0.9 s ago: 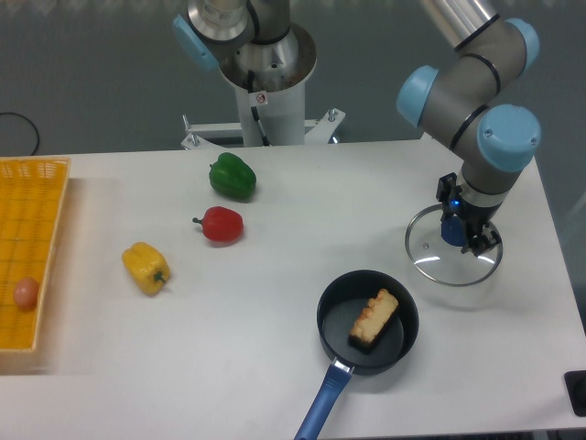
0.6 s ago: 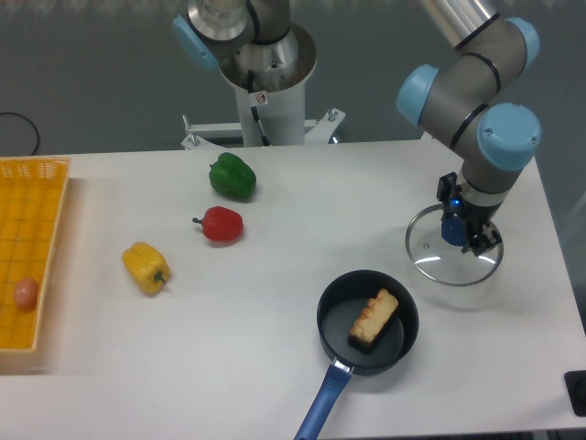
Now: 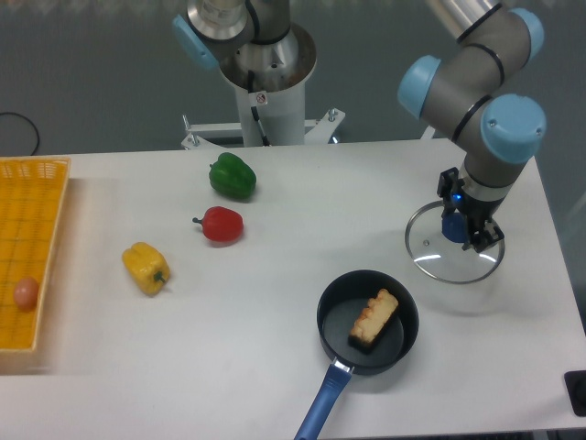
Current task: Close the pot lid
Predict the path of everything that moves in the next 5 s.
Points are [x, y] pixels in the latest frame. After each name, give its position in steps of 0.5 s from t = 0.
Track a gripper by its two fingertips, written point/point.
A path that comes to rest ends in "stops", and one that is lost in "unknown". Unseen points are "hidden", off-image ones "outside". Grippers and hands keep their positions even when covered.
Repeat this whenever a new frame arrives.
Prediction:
glass lid with blue knob: [454, 242] [446, 241] [426, 257] [405, 270] [389, 284] [391, 295] [382, 305] [374, 312] [371, 314] stops
gripper: [467, 244]/[450, 218] [461, 240]/[442, 213] [438, 258]/[419, 231] [417, 271]/[396, 244] [400, 283]/[379, 256] [405, 295]/[383, 268] [395, 305]/[372, 278] [387, 313]/[365, 286] [383, 316]/[361, 289] stops

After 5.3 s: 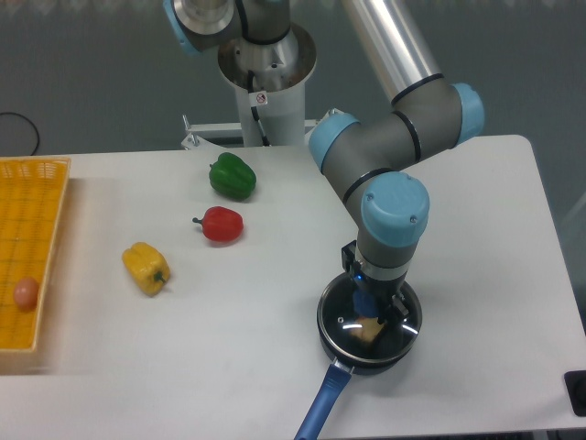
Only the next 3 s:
gripper: [382, 317]/[361, 290] [379, 317]/[358, 290] [378, 317]/[357, 290] [381, 320]/[355, 286] [383, 322]/[353, 283] [394, 318]/[362, 276] [420, 256]/[390, 215]

